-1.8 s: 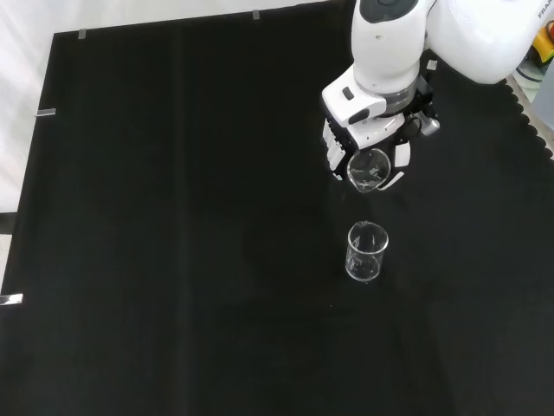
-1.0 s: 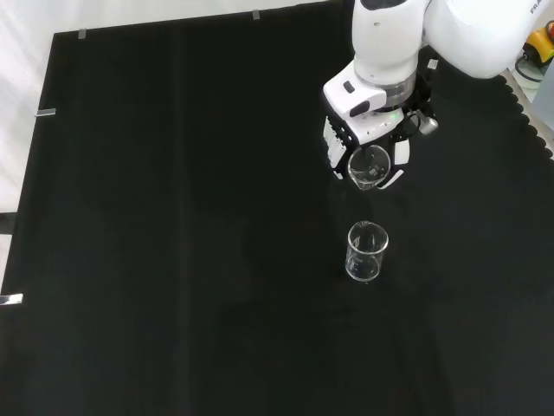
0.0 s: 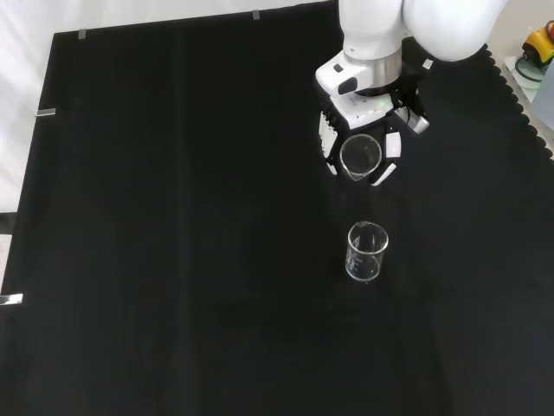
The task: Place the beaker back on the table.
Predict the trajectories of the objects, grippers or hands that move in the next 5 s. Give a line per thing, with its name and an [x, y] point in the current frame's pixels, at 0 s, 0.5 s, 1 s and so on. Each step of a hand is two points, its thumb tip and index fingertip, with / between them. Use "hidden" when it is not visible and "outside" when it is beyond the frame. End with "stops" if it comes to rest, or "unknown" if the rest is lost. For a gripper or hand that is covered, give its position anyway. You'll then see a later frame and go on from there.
clear glass beaker: [360, 159] [357, 158] [355, 162] [354, 167] [354, 173] [352, 177] [349, 180] [346, 183] [342, 184] stops
white five-fingered robot hand: [372, 185]/[337, 174] [369, 185]/[334, 175] [368, 189]/[333, 180] [368, 193]/[334, 185] [368, 198]/[334, 191] [367, 202]/[333, 195] [364, 204]/[330, 197] [361, 206]/[328, 200] [357, 206]/[324, 200] [356, 207]/[323, 200] [356, 211]/[323, 204]

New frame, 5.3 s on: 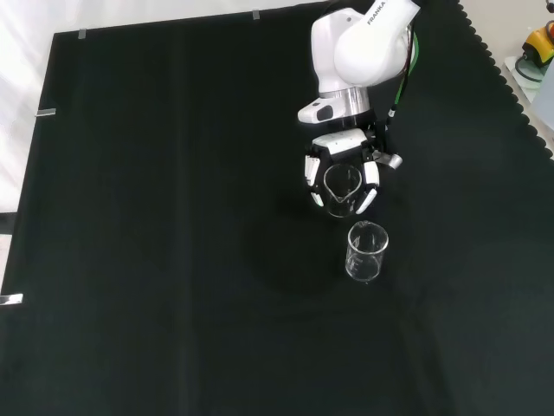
white five-fingered robot hand: [357, 213]/[323, 206] [353, 211]/[320, 204] [353, 214]/[320, 207] [354, 218]/[322, 210] [356, 221]/[323, 213] [357, 211]/[324, 206] [354, 207]/[323, 205] [354, 208]/[321, 205] [354, 207]/[318, 204] [358, 203]/[314, 199] [360, 189]/[316, 184]

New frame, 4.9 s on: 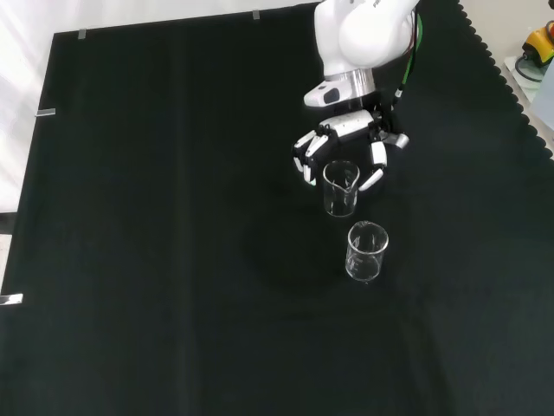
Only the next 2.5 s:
white five-fingered robot hand: [359, 190]/[315, 185] [363, 188]/[318, 183] [366, 177]/[320, 169] [373, 164]/[328, 156] [379, 149]/[334, 139] [382, 148]/[337, 137]

